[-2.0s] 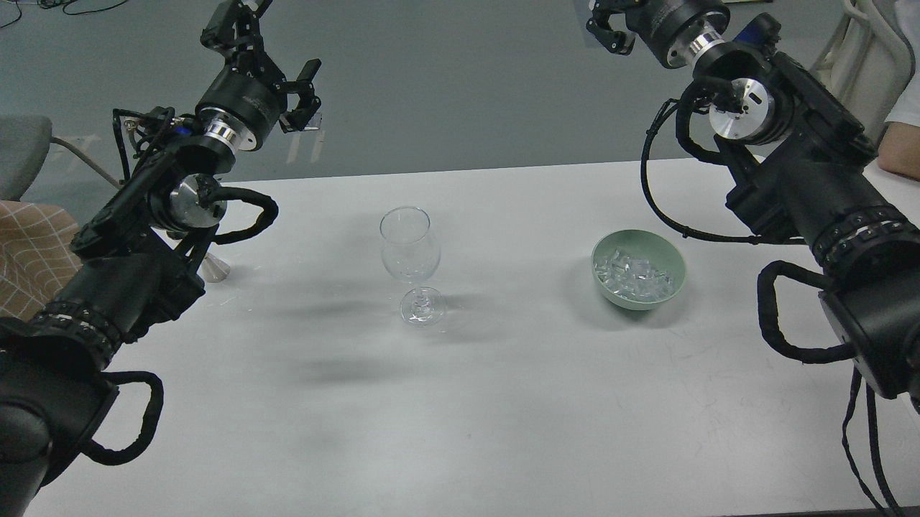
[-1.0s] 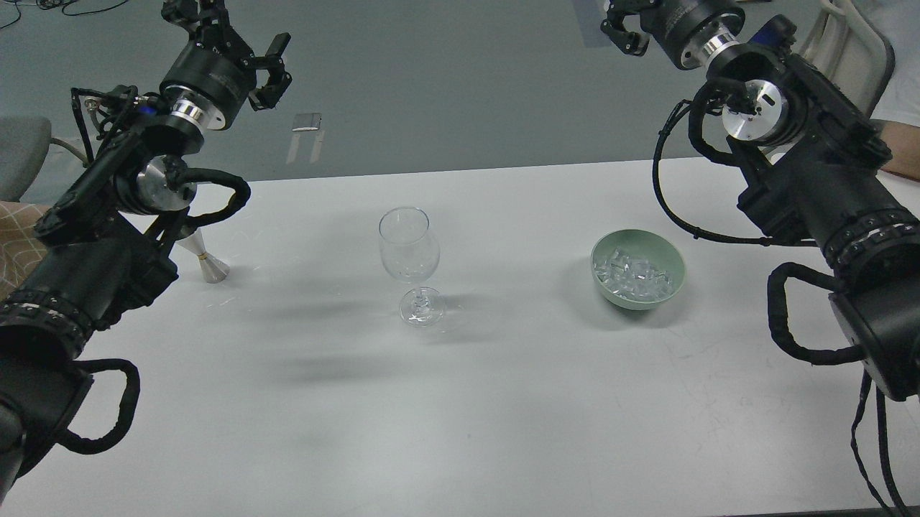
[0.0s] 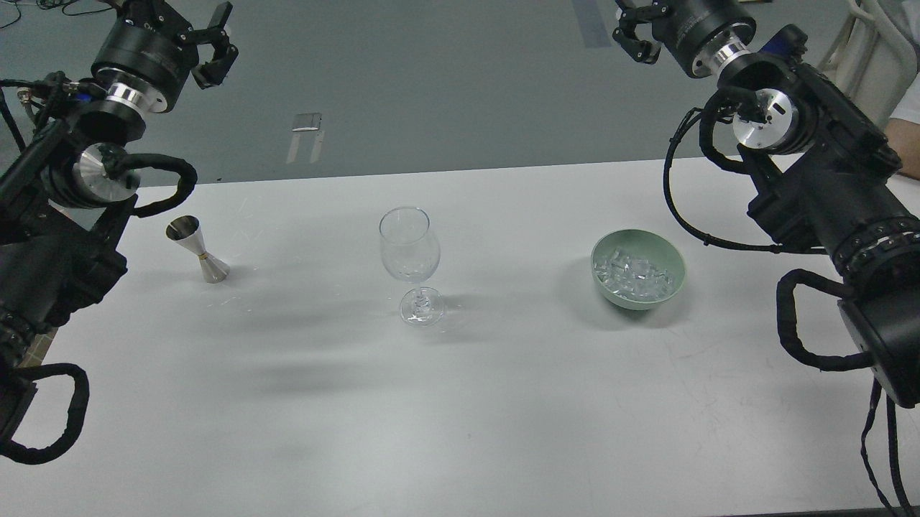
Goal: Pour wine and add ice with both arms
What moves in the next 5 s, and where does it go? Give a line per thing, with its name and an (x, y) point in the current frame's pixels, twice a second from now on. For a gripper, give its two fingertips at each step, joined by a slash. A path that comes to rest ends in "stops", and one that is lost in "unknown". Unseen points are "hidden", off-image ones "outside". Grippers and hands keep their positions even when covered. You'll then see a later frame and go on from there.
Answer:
robot's left gripper: outside/(218, 6) outside/(167, 48) (27, 117)/(117, 166) (127, 228)/(195, 260) (138, 267)/(195, 280) (155, 273)/(208, 285) (143, 279)/(193, 286) (169, 250)/(206, 255) (175, 255)/(212, 260) (177, 244)/(213, 248) (190, 238)/(216, 241)
robot's right gripper: outside outside outside outside outside/(651, 0) outside/(649, 4) outside outside outside outside/(654, 8) outside/(659, 7)

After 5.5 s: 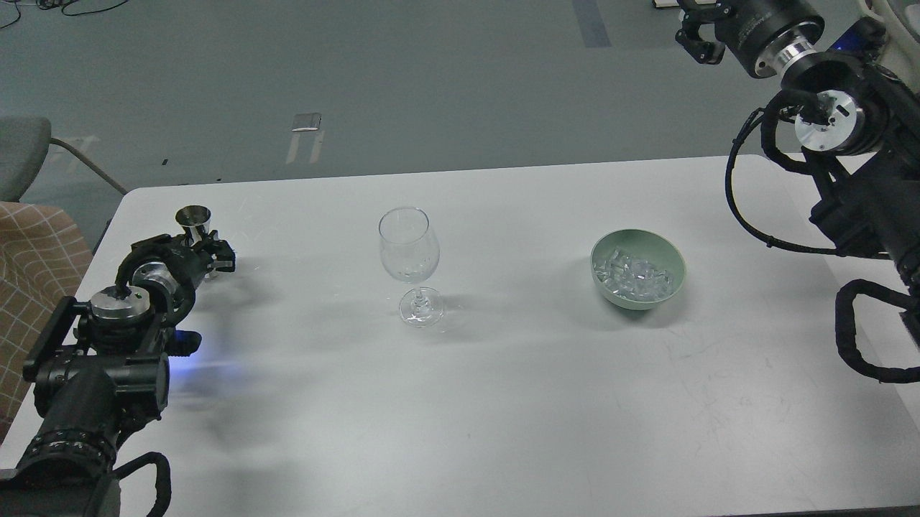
steel jigger: (201, 243) (196, 216) (195, 181) (214, 179) (250, 183) (286, 187) (321, 193) (338, 204) (340, 206) (353, 211) (350, 210)
robot's left gripper: (197, 231)/(210, 233) (196, 216)/(205, 217) (196, 171)/(203, 172) (218, 170)/(220, 170) (261, 166)/(261, 166) (295, 185)/(295, 185) (337, 188)/(337, 188) (351, 195)/(351, 195) (344, 193)/(344, 193) (367, 202)/(367, 202) (358, 201)/(358, 201)

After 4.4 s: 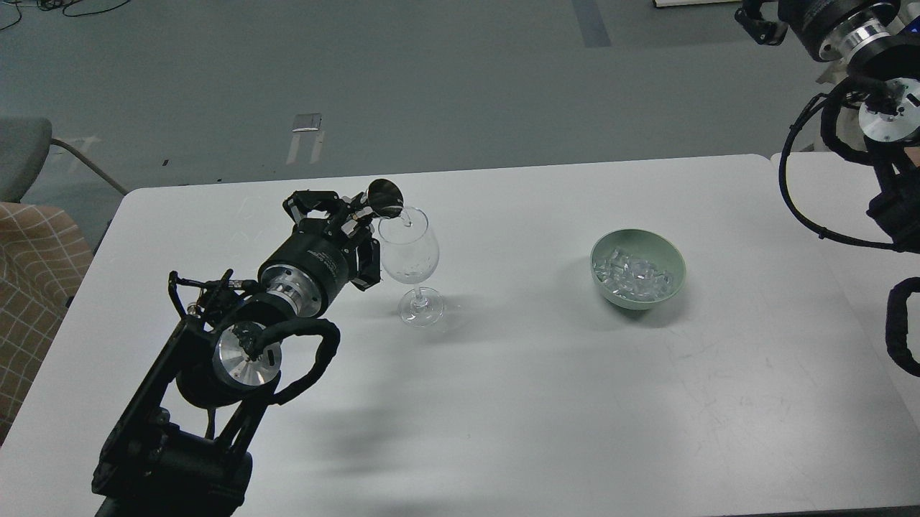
steel jigger: (354, 211) (350, 210) (346, 206) (344, 200) (336, 184) (326, 167) (320, 152) (324, 137) (330, 129) (338, 122) (340, 116)
robot's left gripper: (365, 203)/(365, 203) (359, 201)/(359, 201) (353, 198)/(353, 198) (351, 193)/(351, 193) (339, 170)/(339, 170) (325, 156)/(325, 156) (318, 141)/(318, 141) (329, 124)/(329, 124) (330, 114)/(330, 114) (342, 107)/(342, 107) (344, 98)/(344, 98)

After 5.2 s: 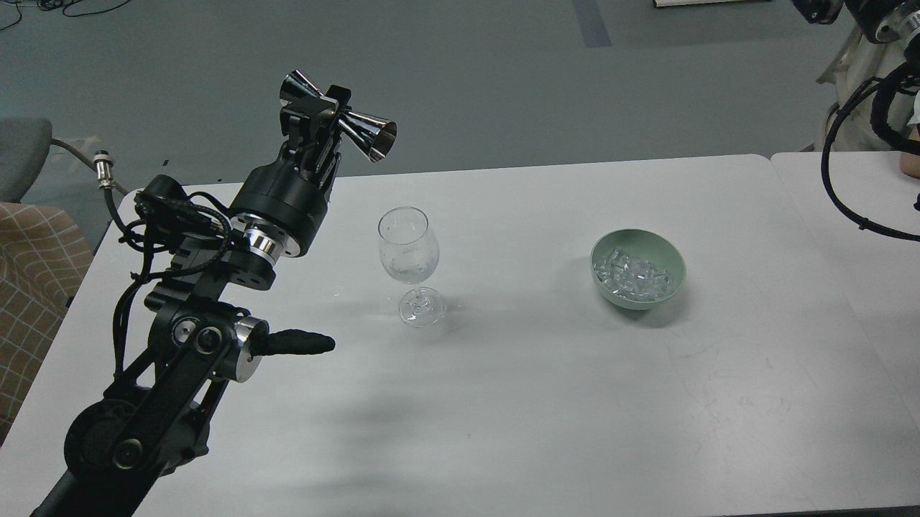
steel jigger: (339, 115) (339, 118) (342, 144) (281, 126) (232, 136) (209, 182) (215, 225) (220, 238) (221, 243) (217, 244) (211, 243)
robot's left gripper: (343, 97)/(343, 97) (343, 101)/(343, 101) (344, 125)/(344, 126) (290, 108)/(290, 108) (221, 114)/(222, 114) (216, 182)/(217, 182) (214, 220)/(228, 223) (216, 231)/(234, 234) (212, 230)/(235, 234) (202, 224)/(235, 230) (182, 206)/(225, 213)

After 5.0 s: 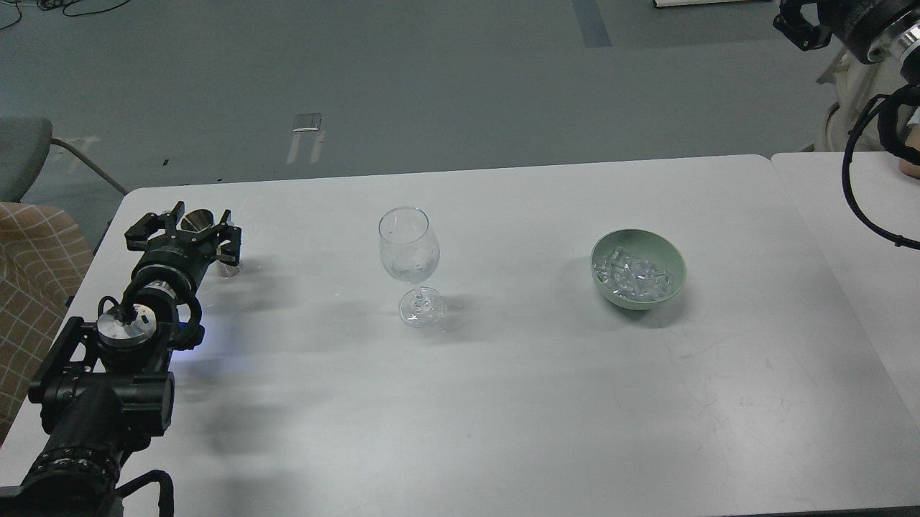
robot's left gripper: (181, 206)/(225, 213) (138, 140)/(206, 154) (139, 54)/(220, 82) outside/(214, 28) (140, 35)/(209, 81) (124, 18)/(196, 66) (105, 15)/(182, 61) (106, 21)/(182, 66) (109, 18)/(185, 64) (111, 17)/(187, 63) (116, 24)/(190, 69)
robot's right gripper: outside outside outside outside/(741, 3) (641, 170)/(684, 162) (641, 238)/(664, 230) (631, 263)/(651, 252) (616, 271)/(637, 256) (616, 277)/(637, 260) (640, 276)/(661, 259) (646, 285)/(666, 269)

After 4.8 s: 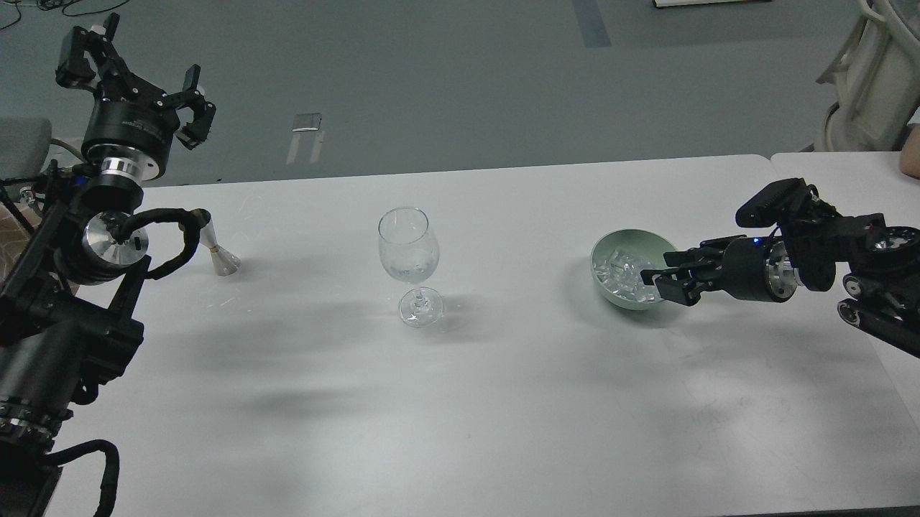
clear ice cube: (628, 270) (628, 270) (628, 270) (628, 270) (628, 270) (628, 270) (628, 270) (632, 269) (620, 218) (557, 182) (408, 174)
robot's left gripper: (114, 20)/(190, 66) (124, 27)/(198, 71) (130, 27)/(203, 71) (129, 27)/(203, 71) (126, 23)/(200, 67) (114, 17)/(190, 62) (108, 19)/(185, 64) (109, 18)/(186, 63) (96, 13)/(174, 59) (74, 7)/(156, 54) (48, 8)/(133, 54)
robot's right gripper: (646, 282)/(667, 266) (642, 284)/(660, 269) (643, 283)/(656, 272) (644, 282)/(656, 272) (643, 283)/(657, 271) (630, 280)/(649, 265) (625, 279)/(636, 270) (630, 281)/(637, 275) (611, 229)/(618, 224) (539, 192)/(545, 186) (398, 184)/(404, 178)

